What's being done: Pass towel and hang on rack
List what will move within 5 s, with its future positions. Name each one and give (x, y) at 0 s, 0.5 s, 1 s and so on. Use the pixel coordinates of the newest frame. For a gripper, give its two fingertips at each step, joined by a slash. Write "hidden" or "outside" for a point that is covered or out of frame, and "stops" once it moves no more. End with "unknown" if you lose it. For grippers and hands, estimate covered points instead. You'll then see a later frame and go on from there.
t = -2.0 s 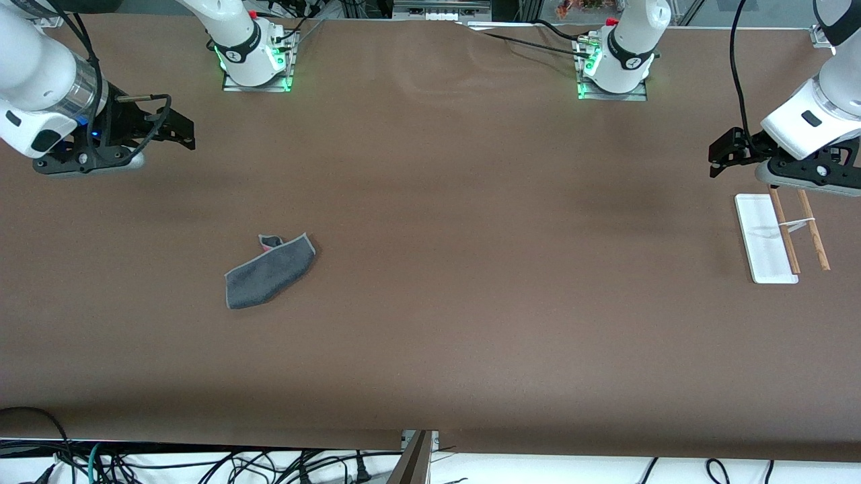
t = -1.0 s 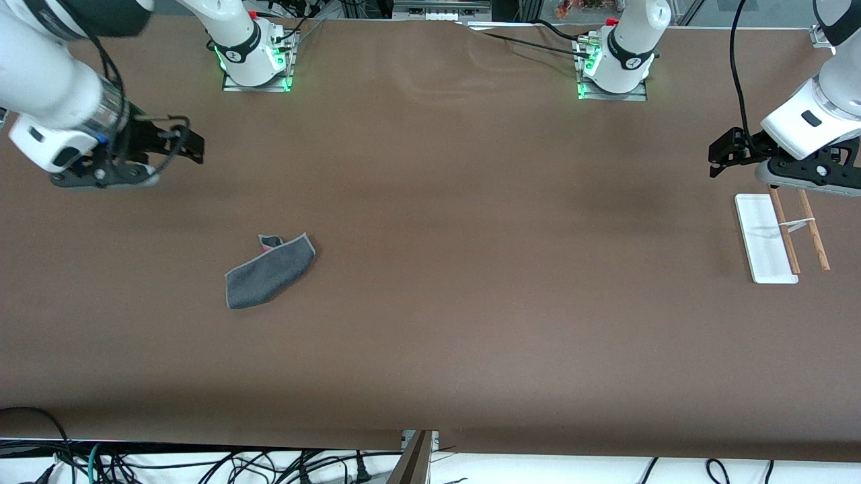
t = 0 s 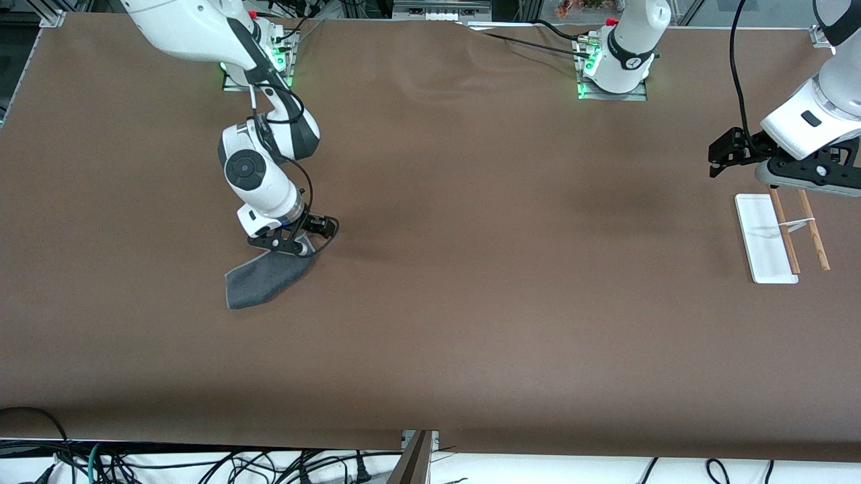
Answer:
grey towel: (270, 273) (270, 273) (270, 273) (270, 273) (270, 273) (279, 268) (338, 239) (411, 208) (454, 189) (499, 184) (524, 180)
robot's left gripper: (713, 173)/(769, 183) (713, 173)/(769, 183) (713, 173)/(769, 183) (713, 173)/(769, 183) (713, 173)/(769, 183) (713, 173)/(769, 183) (713, 172)/(768, 181) (686, 167)/(735, 179) (631, 176)/(666, 199) (588, 174)/(604, 215) (553, 173)/(561, 217)
robot's right gripper: (294, 229)/(326, 236) (296, 234)/(326, 240) (294, 237)/(322, 242) (305, 240)/(314, 242) (308, 242)/(308, 242) (303, 228)/(303, 228) (339, 198)/(339, 198) (394, 166)/(395, 166) (453, 132)/(453, 133) (507, 122)/(507, 122) (535, 119)/(535, 120)

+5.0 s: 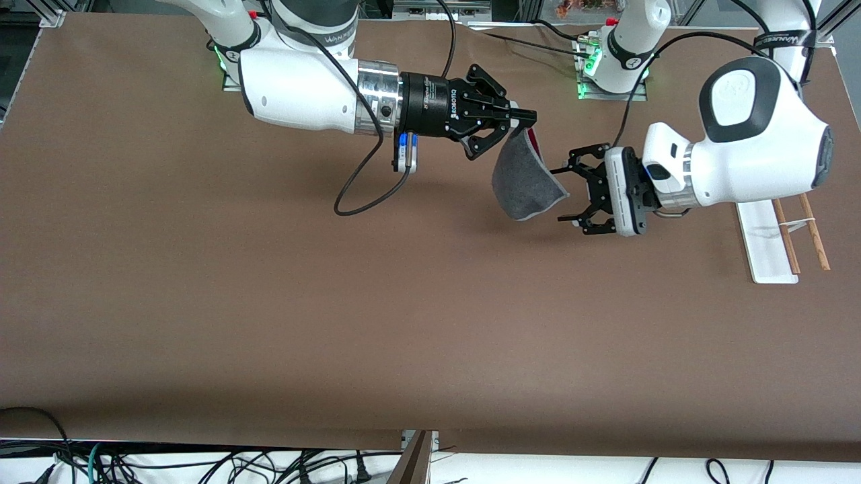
grey towel: (525, 180) (514, 183) (511, 184) (525, 203) (564, 251) (602, 250) (717, 237) (771, 229) (787, 224) (791, 221) (782, 223)
robot's left gripper: (553, 173)/(561, 217) (536, 199)/(539, 214) (537, 207)/(537, 208) (540, 208)/(540, 209) (558, 216)/(558, 217) (664, 224)/(664, 225) (787, 205)/(788, 206) outside outside outside outside
robot's right gripper: (535, 119)/(535, 120) (535, 121)/(535, 121) (535, 121)/(535, 121) (530, 117)/(530, 136) (481, 133)/(479, 191) (393, 155)/(406, 201) (275, 149)/(304, 178) (165, 155)/(211, 164) (144, 168)/(192, 171) (144, 168)/(192, 170) (134, 171)/(185, 171)

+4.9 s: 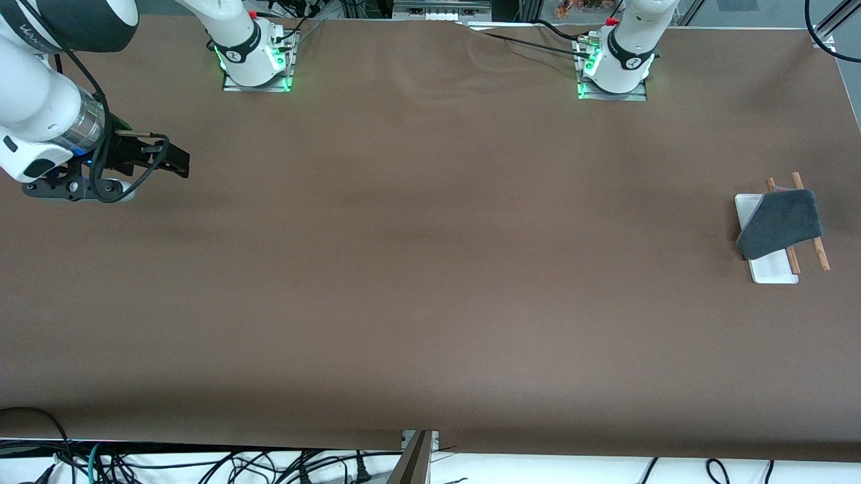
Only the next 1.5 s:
robot's left gripper: outside outside (846, 213)/outside (753, 216)/(798, 240)

